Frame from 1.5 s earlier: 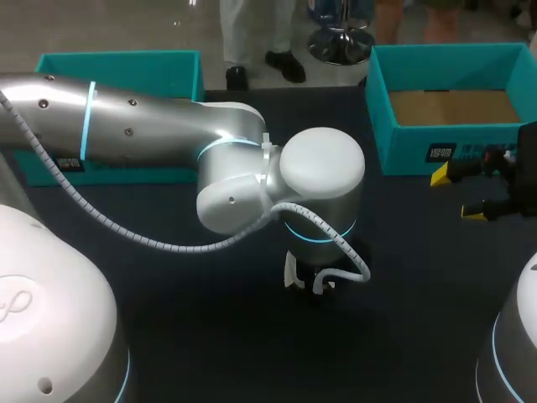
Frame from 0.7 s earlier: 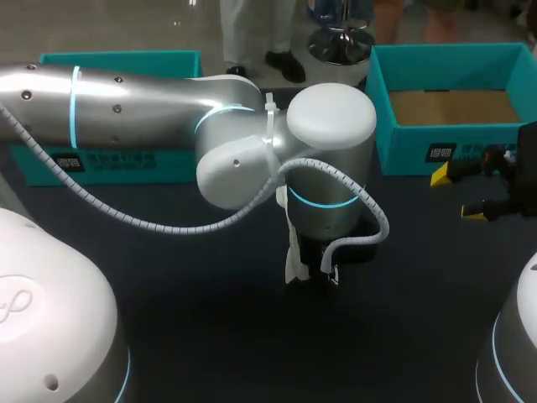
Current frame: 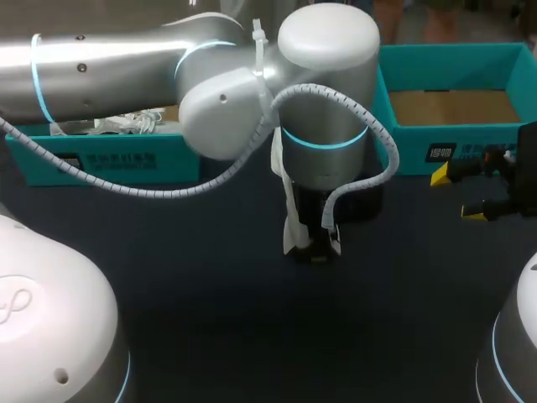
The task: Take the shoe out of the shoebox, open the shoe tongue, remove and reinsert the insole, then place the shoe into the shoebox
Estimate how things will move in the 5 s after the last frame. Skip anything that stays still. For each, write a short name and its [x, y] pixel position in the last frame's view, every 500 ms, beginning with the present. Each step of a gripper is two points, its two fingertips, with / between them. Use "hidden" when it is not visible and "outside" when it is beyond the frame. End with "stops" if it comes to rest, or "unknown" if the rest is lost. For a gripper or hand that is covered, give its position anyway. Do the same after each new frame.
white sneaker with black logo: [306, 188] [303, 173] [301, 158] [300, 152] [285, 136] [228, 111] [173, 90] [129, 71] [105, 62] [81, 53] [73, 43]
robot's left gripper: [316, 251]/[317, 259] [316, 226]/[318, 234] [314, 215]/[316, 223] [314, 215]/[316, 223] [297, 200]/[299, 207] [236, 164]/[237, 171] [182, 139]/[184, 144] [142, 115]/[144, 120] [114, 99]/[117, 103] [97, 90]/[99, 94] [89, 79]/[91, 83]

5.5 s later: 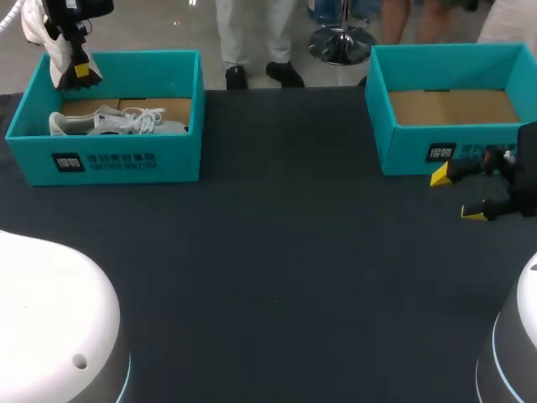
white sneaker with black logo: [61, 36] [62, 33] [64, 31] [78, 25] [83, 24] [90, 25] [93, 27] [91, 26] [95, 35] [100, 42] [99, 47]
robot's left gripper: [79, 71]/[81, 75] [79, 68]/[82, 71] [80, 67]/[82, 71] [69, 61]/[68, 66] [47, 57]/[44, 61] [52, 53]/[46, 56] [53, 56]/[48, 59] [40, 46]/[34, 49] [32, 50]/[24, 51] [31, 47]/[23, 47] [29, 48]/[21, 48]

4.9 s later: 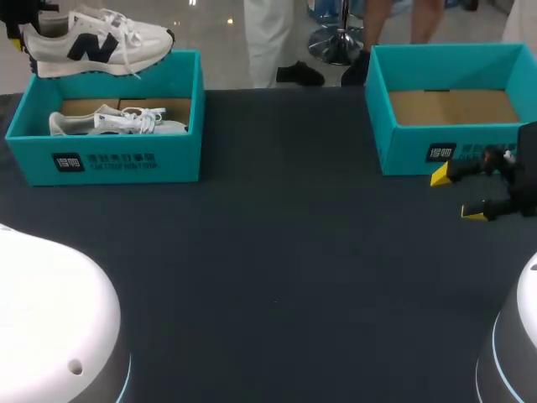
white sneaker with black logo: [97, 44] [106, 63] [113, 71] [118, 77] [123, 89] [125, 98] [126, 103] stops
robot's left gripper: [29, 48]/[21, 48] [38, 58]/[30, 57] [46, 69]/[39, 68] [55, 75]/[48, 74] [64, 92]/[57, 91] [70, 104]/[61, 103] [86, 97]/[51, 94] [79, 77]/[41, 76] [75, 74]/[34, 72] [67, 87]/[27, 84] [56, 106]/[32, 104]

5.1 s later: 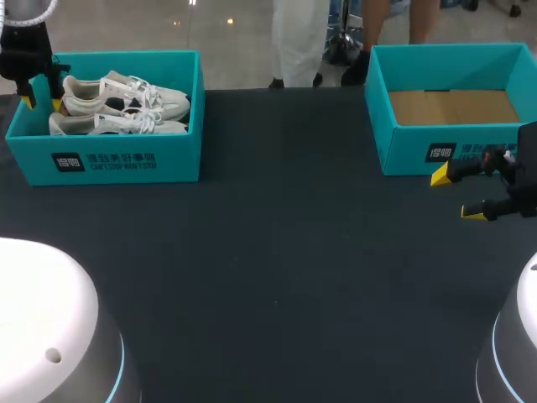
white sneaker with black logo: [118, 133] [118, 133] [118, 133] [118, 133] [119, 133] [117, 136] [114, 121] [104, 94] [89, 70] [89, 70] [100, 78]
robot's left gripper: [55, 109]/[34, 107] [63, 126]/[37, 123] [72, 135]/[42, 132] [72, 141]/[46, 139] [66, 143]/[50, 142] [58, 141]/[49, 140] [51, 126]/[45, 126] [39, 100]/[33, 100] [21, 78]/[15, 78] [20, 76]/[13, 76] [25, 78]/[18, 78]

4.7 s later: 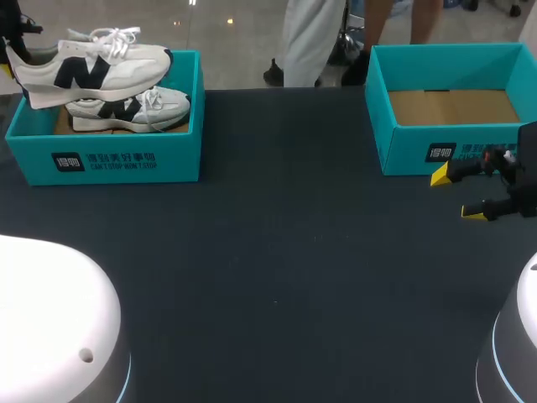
white sneaker with black logo: [89, 70] [107, 83] [128, 102] [154, 125] [190, 154] [224, 180] [241, 188] [247, 191] [258, 201] [272, 224] [278, 244]
robot's left gripper: [20, 76]/[14, 76] [31, 85]/[24, 85] [52, 111]/[44, 111] [76, 133]/[68, 132] [107, 161]/[99, 161] [141, 187]/[133, 187] [158, 197]/[150, 196] [159, 196]/[151, 196] [176, 204]/[168, 204] [194, 225]/[186, 225] [204, 247]/[197, 246]

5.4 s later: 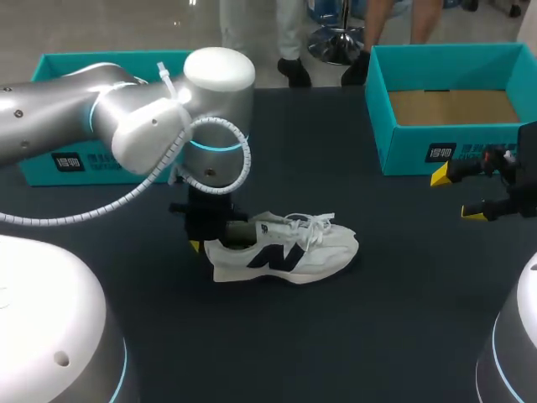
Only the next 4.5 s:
robot's left gripper: [210, 251]/[200, 249] [231, 243]/[189, 243] [224, 219]/[181, 236] [218, 216]/[175, 233] [206, 195]/[170, 223] [186, 201]/[159, 235] [181, 204]/[159, 242] [183, 201]/[172, 239] [178, 214]/[171, 249] [177, 220]/[171, 254]

